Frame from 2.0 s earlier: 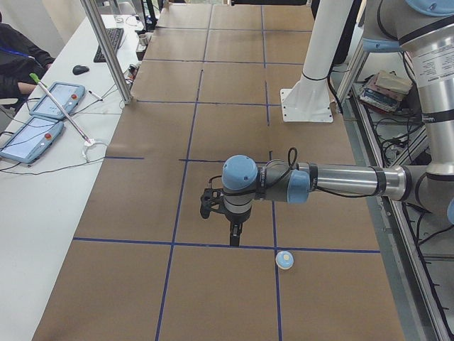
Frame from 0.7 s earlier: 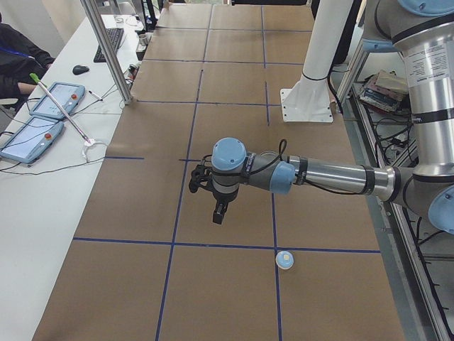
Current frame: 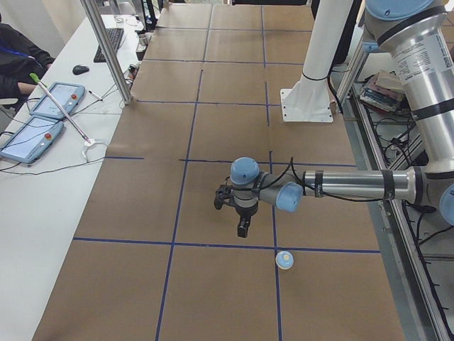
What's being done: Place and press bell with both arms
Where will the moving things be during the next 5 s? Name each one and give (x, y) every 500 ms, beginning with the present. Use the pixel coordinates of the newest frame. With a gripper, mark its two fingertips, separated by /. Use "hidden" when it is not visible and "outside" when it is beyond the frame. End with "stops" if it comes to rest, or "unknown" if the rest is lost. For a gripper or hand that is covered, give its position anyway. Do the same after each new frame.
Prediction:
small blue bell: (284, 260) (284, 260) (284, 260) (284, 260) (284, 260) (276, 249) (267, 238) (238, 206) (215, 170) (206, 126) (202, 107)
robot's left gripper: (244, 235)/(251, 214) (264, 253)/(270, 232) (273, 261)/(279, 241) (279, 268)/(285, 247) (282, 270)/(288, 250) (281, 267)/(286, 253) (263, 245)/(269, 231) (235, 216)/(240, 202) (208, 178)/(212, 166) (205, 134)/(207, 124) (203, 110)/(202, 102)

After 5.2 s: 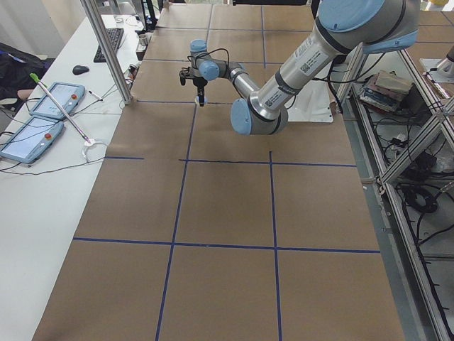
robot's left gripper: (202, 107)/(201, 99) (203, 106)/(202, 98) (204, 104)/(203, 94) (201, 104)/(201, 94) (198, 121)/(201, 109) (197, 137)/(202, 123) (197, 146)/(202, 131) stops
robot's right gripper: (233, 6)/(232, 0) (233, 6)/(232, 0) (232, 6)/(231, 0) (229, 6)/(228, 0) (218, 15)/(217, 9) (213, 40)/(211, 33) (215, 64)/(214, 57) (207, 87)/(207, 81) (200, 94)/(200, 94) stops

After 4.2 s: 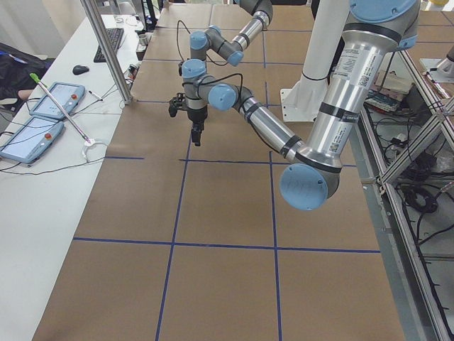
robot's left gripper: (198, 146)/(201, 131) (198, 146)/(202, 131) (198, 146)/(202, 131) (199, 146)/(202, 131) (199, 150)/(203, 135) (194, 170)/(201, 153) (188, 207)/(197, 186) (202, 246)/(208, 220) (211, 252)/(216, 226) (216, 253)/(222, 227) (218, 254)/(223, 228)
robot's right gripper: (199, 95)/(199, 95) (198, 97)/(198, 97) (198, 97)/(198, 97) (192, 92)/(193, 90) (187, 73)/(188, 65) (195, 49)/(194, 42) (206, 28)/(203, 23) (217, 10)/(215, 5) (228, 6)/(226, 0) (232, 5)/(230, 0) (232, 5)/(230, 0)

